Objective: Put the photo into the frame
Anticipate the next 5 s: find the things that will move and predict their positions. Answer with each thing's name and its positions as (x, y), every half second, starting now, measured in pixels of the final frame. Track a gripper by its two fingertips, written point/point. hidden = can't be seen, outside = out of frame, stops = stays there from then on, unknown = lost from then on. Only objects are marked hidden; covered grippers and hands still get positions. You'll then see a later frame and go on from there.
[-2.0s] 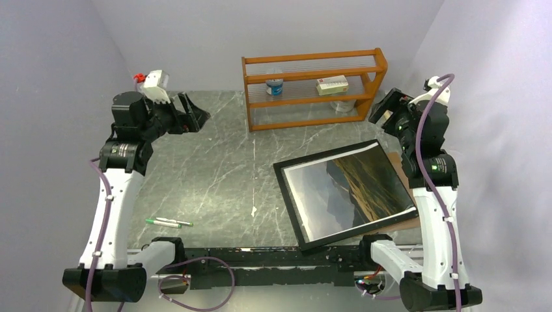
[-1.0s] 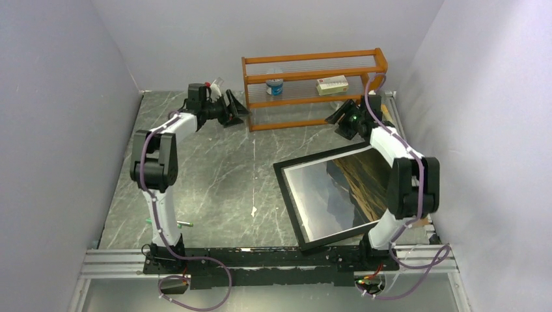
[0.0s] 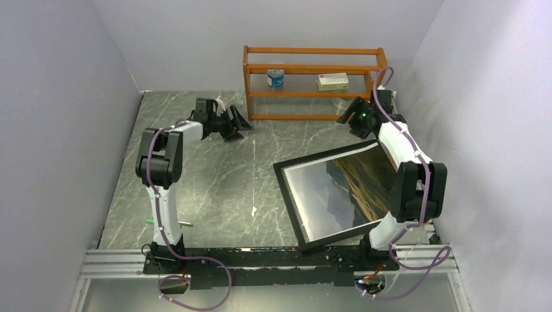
wooden picture frame: (342, 191) (342, 191) (341, 190) (338, 182) (346, 165) (333, 156) (300, 154) (280, 153) (270, 151) (270, 152) (269, 147)
landscape photo: (344, 190) (344, 190) (344, 189) (340, 182) (338, 174) stops
robot's left gripper: (243, 136)/(253, 129) (228, 148)/(241, 139) (213, 164)/(227, 154) (223, 166)/(235, 156) (230, 157)/(240, 147) (230, 156)/(240, 146) (225, 116)/(235, 116) (251, 107)/(256, 125) (251, 101)/(260, 119) (253, 109)/(258, 118) (242, 106)/(244, 110)
robot's right gripper: (337, 122)/(349, 131) (282, 179)/(301, 176) (280, 203)/(293, 199) (283, 197)/(288, 195) (283, 163)/(288, 162) (278, 151)/(283, 151) (255, 158)/(259, 157) (258, 144)/(260, 144) (259, 144)/(260, 146) (261, 139)/(261, 141) (276, 116)/(277, 126)

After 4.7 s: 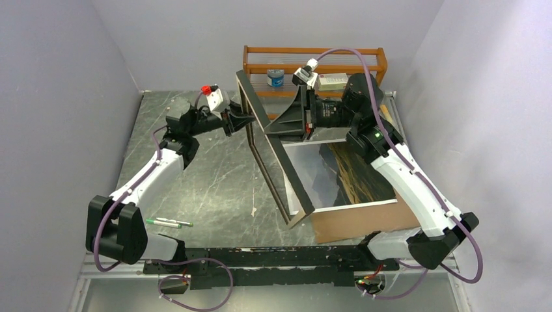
wooden picture frame: (272, 152) (266, 143) (254, 141) (238, 145) (231, 160) (233, 174) (235, 174) (234, 173) (233, 173) (233, 176) (235, 178)
robot's left gripper: (255, 112)/(256, 115) (231, 107)/(235, 110) (209, 124)/(214, 126) (186, 149)/(191, 149) (185, 167)/(189, 166) (187, 182)/(191, 180) (191, 178)/(195, 177) (190, 179)/(195, 177) (187, 173)/(197, 168) (187, 173)/(199, 166) (190, 174)/(201, 167)
robot's right gripper: (264, 131)/(264, 134) (293, 98)/(298, 107) (340, 88)/(352, 102) (328, 109)/(343, 124) (302, 134)/(320, 143) (274, 168)/(294, 167) (269, 169)/(282, 168) (273, 170)/(278, 169) (271, 174)/(275, 174) (272, 177)/(277, 177) (279, 174)/(284, 174)

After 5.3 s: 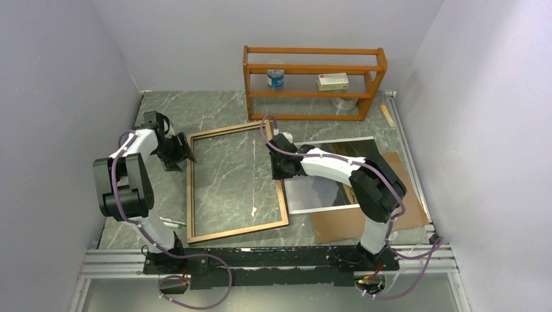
wooden picture frame: (235, 179) (221, 176) stops
landscape photo: (336, 173) (336, 173) (336, 173) (336, 173) (336, 173) (336, 173) (336, 173) (336, 173) (337, 173) (339, 168) (343, 160)
clear plastic pane: (348, 198) (348, 198) (348, 198) (348, 198) (348, 198) (348, 198) (348, 198) (348, 198) (348, 198) (348, 195) (338, 182)
robot's left gripper: (181, 169)/(195, 161) (178, 160)/(192, 152) (188, 157)/(200, 147) (240, 166)/(255, 159) (287, 209)/(306, 209) (303, 223)/(322, 222) (307, 225)/(320, 219) (308, 231)/(311, 229) (310, 231)/(312, 230) (314, 220)/(314, 220) (299, 194)/(299, 194)
robot's right gripper: (274, 177)/(279, 176) (262, 177)/(267, 178) (262, 169)/(280, 172) (329, 178)/(349, 187) (343, 199)/(361, 212) (339, 210)/(356, 224) (338, 212)/(355, 225) (337, 212)/(354, 225) (337, 212)/(354, 225) (336, 202)/(354, 215) (341, 173)/(360, 186)

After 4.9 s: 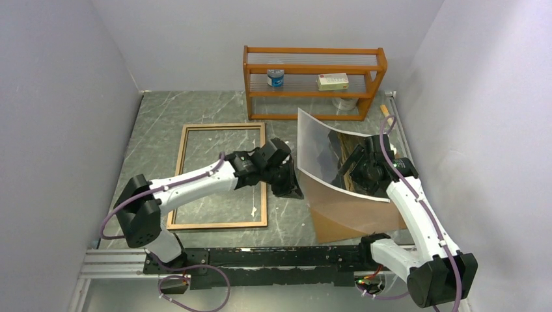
clear plastic pane: (343, 184) (299, 173) (267, 162) (259, 158) (256, 155) (250, 155) (225, 148) (209, 140) (219, 149) (220, 160) (219, 167)
robot's left gripper: (303, 196)/(303, 196) (254, 181)/(254, 181) (228, 163)/(228, 163) (222, 152)/(222, 152) (222, 150)/(222, 150) (199, 146)/(217, 133) (140, 124)/(166, 107) (107, 129)/(133, 109) (150, 140)/(178, 128) (157, 144)/(183, 131) (166, 150)/(190, 139)
robot's right gripper: (341, 173)/(360, 186) (327, 162)/(346, 171) (273, 182)/(295, 171) (255, 201)/(274, 183) (271, 187)/(282, 180) (278, 177)/(278, 177) (253, 169)/(253, 169) (222, 150)/(222, 150) (218, 138)/(218, 138) (213, 139)/(213, 139) (233, 164)/(233, 164)

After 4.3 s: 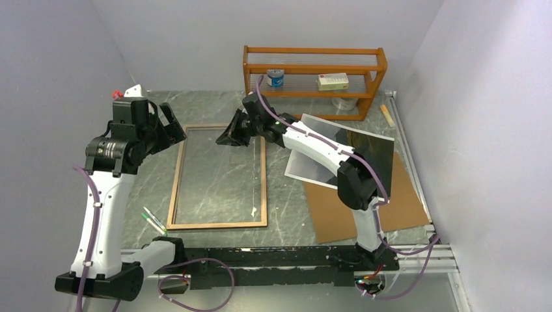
clear plastic pane: (220, 157) (220, 164) (219, 171) (219, 171) (219, 171) (220, 171) (219, 169) (218, 167) (218, 166) (221, 172) (221, 172)
robot's left gripper: (156, 144)/(183, 132) (161, 144)/(187, 133) (164, 156)/(185, 143) (164, 165)/(180, 152) (171, 171)/(184, 161) (178, 175)/(191, 161) (170, 171)/(186, 155) (151, 155)/(168, 138) (167, 166)/(181, 149) (175, 174)/(188, 157) (177, 173)/(189, 155)
robot's right gripper: (218, 142)/(218, 142) (219, 147)/(219, 147) (242, 169)/(243, 169) (244, 162)/(244, 162) (242, 164)/(243, 164) (242, 164)/(242, 164) (241, 157)/(241, 158) (238, 155)/(238, 155) (241, 160)/(241, 160) (244, 167)/(244, 167) (243, 168)/(244, 169)

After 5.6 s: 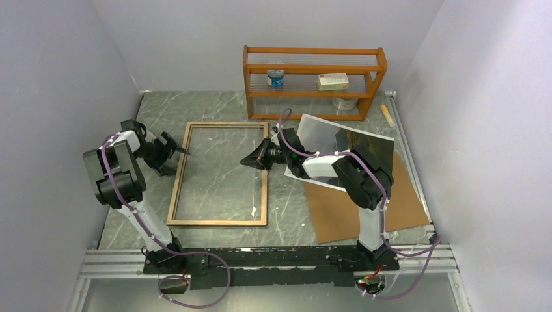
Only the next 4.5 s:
robot's right gripper: (240, 163)/(241, 163) (237, 157)/(237, 157) (237, 155)/(237, 155) (238, 155)/(238, 155) (243, 158)/(243, 158) (246, 162)/(246, 162) (243, 158)/(243, 158) (246, 165)/(247, 166) (243, 163)/(250, 169) (242, 161)/(257, 170)

